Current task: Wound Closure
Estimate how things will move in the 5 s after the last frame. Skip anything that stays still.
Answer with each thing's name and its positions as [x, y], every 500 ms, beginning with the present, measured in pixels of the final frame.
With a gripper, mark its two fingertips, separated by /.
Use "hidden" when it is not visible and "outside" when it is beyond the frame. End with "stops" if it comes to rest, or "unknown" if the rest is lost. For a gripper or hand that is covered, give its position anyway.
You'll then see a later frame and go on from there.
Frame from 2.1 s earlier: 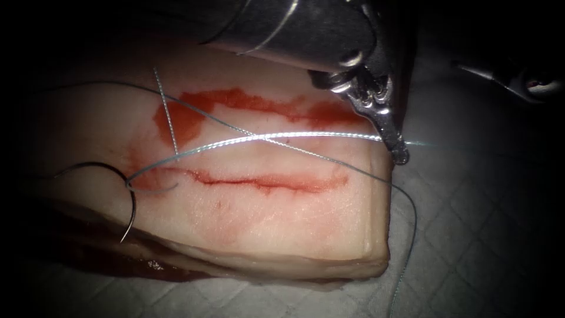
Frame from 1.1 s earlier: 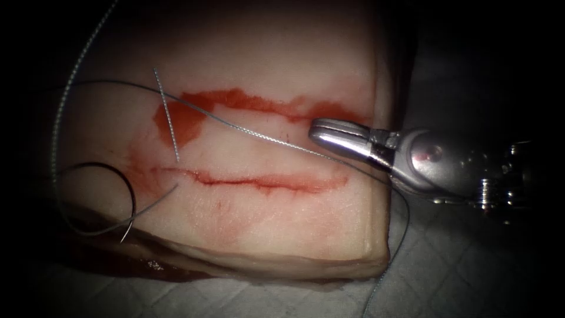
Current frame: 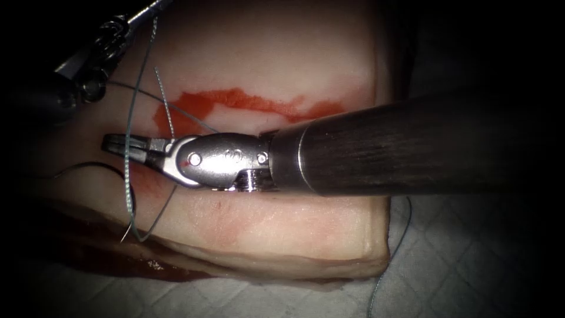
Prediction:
blue-green suture thread: [184, 141] [189, 139] [192, 139] [191, 140] [190, 141] [190, 140] [199, 133] [204, 131] [208, 122] stops
left gripper: [175, 0]/[171, 0] [188, 16]/[184, 13] [165, 53]/[162, 48] [153, 61]/[149, 56] [162, 40]/[159, 35] [172, 22]/[169, 17] [180, 21]/[177, 16] [171, 68]/[168, 62] [133, 111]/[130, 105] [119, 147]/[116, 141] [116, 167]/[112, 160]
right gripper: [105, 138]/[103, 147] [93, 159]/[91, 169] [86, 175]/[85, 186] [90, 175]/[90, 186] [100, 166]/[99, 175] [103, 170]/[102, 179] [80, 220]/[80, 230] [69, 205]/[69, 215] [73, 179]/[72, 189] [87, 144]/[84, 154] [95, 121]/[91, 131]

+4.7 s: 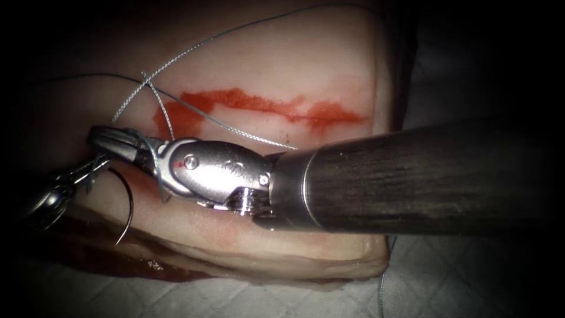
left gripper: [114, 161]/[110, 155] [117, 170]/[113, 163] [122, 170]/[117, 164] [128, 174]/[124, 167] [126, 179]/[122, 172] [106, 174]/[100, 167] [79, 168]/[73, 162] [66, 172]/[60, 166] [100, 181]/[93, 172] [123, 120]/[119, 110] [136, 24]/[132, 15]
right gripper: [93, 130]/[89, 140] [96, 116]/[92, 125] [98, 112]/[88, 138] [101, 103]/[83, 148] [108, 90]/[82, 146] [120, 83]/[91, 133] [130, 82]/[100, 125] [136, 81]/[106, 117] [140, 82]/[111, 117] [143, 88]/[115, 122] [138, 95]/[110, 129]

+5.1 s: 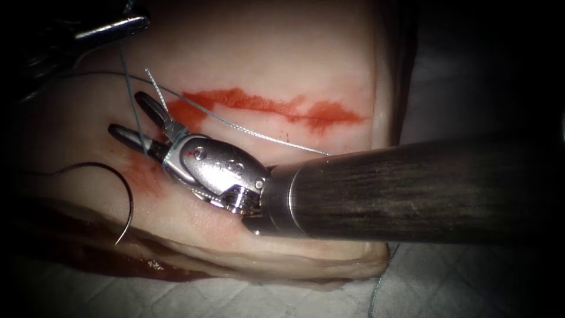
blue-green suture thread: [203, 123] [200, 123] [204, 122] [218, 118] [221, 125] [222, 120] [214, 112] [215, 117] [217, 123] [221, 125] [224, 130]
left gripper: [148, 23]/[145, 13] [189, 14]/[186, 6] [208, 26]/[204, 19] [192, 70]/[190, 64] [178, 124]/[176, 117] [153, 134]/[149, 129] [113, 121]/[108, 115] [123, 140]/[117, 133] [129, 144]/[124, 136] [130, 147]/[124, 139] [139, 182]/[134, 174]
right gripper: [138, 95]/[109, 128] [120, 105]/[98, 139] [104, 116]/[88, 148] [89, 126]/[80, 155] [93, 117]/[87, 137] [119, 76]/[103, 98] [142, 74]/[124, 94] [155, 68]/[137, 88] [161, 88]/[139, 104] [162, 100]/[142, 114] [176, 98]/[155, 110]

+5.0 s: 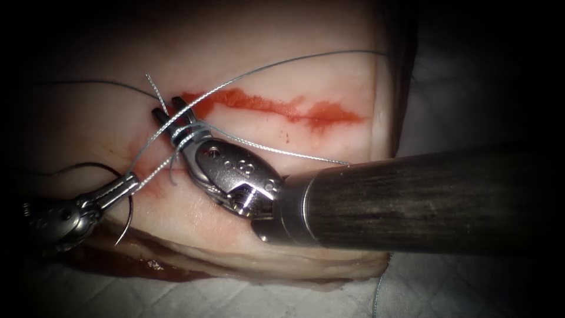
blue-green suture thread: [224, 130] [222, 129] [220, 127] [218, 124] [216, 120] [214, 119] [214, 117] [215, 117] [215, 117] [206, 121] [203, 122]
left gripper: [139, 182]/[134, 174] [128, 173]/[123, 164] [120, 167]/[115, 158] [113, 164]/[107, 155] [105, 160]/[98, 152] [103, 161]/[96, 152] [108, 164]/[101, 155] [109, 165]/[102, 156] [102, 138]/[95, 130] [86, 65]/[80, 59] outside
right gripper: [176, 98]/[155, 110] [176, 105]/[155, 118] [173, 109]/[153, 120] [169, 106]/[150, 117] [166, 105]/[147, 116] [162, 101]/[144, 113] [164, 94]/[149, 105] [168, 96]/[162, 101] [169, 113]/[163, 118] [172, 132]/[166, 138] [178, 144]/[174, 150]

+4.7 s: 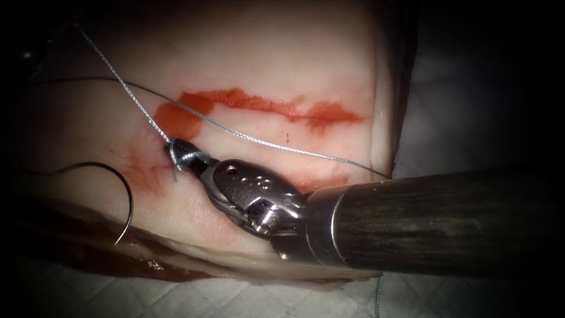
blue-green suture thread: [200, 123] [205, 122] [208, 123] [210, 124] [216, 125] [219, 126] [221, 126] [221, 127] [222, 132] [207, 137] [209, 140]
right gripper: [173, 140]/[168, 147] [182, 147]/[177, 153] [190, 164]/[185, 172] [167, 185]/[162, 193] [152, 205]/[147, 214] [149, 210]/[145, 218] [150, 212]/[145, 220] [148, 214]/[144, 223] [144, 231]/[139, 251] [189, 184]/[166, 235] [155, 152]/[135, 185]

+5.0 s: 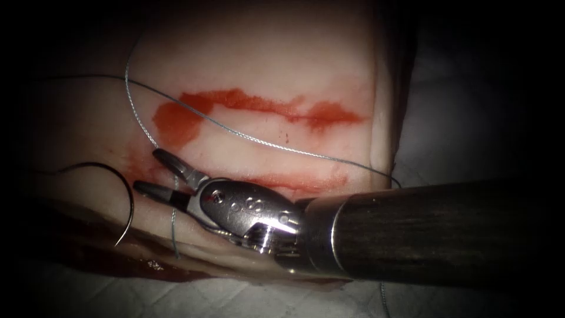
blue-green suture thread: [209, 140] [210, 137] [181, 133] [194, 124] [190, 129] [201, 126] [207, 125] [209, 125] [221, 125] [224, 126] [230, 127]
left gripper: outside [192, 0]/[186, 0] [68, 102]/[63, 96] [90, 148]/[86, 142] [96, 80]/[93, 76] [147, 83]/[144, 77] [154, 91]/[151, 86] [139, 84]/[138, 79] [159, 111]/[158, 106] [169, 103]/[168, 98] [181, 101]/[180, 95]
right gripper: [155, 152]/[135, 185] [113, 105]/[95, 128] [117, 64]/[98, 84] [119, 54]/[102, 75] [111, 70]/[102, 81] [104, 75]/[95, 87] [104, 72]/[94, 85] [100, 95]/[87, 119] [86, 101]/[76, 130] [80, 121]/[75, 138] [70, 143]/[73, 161]

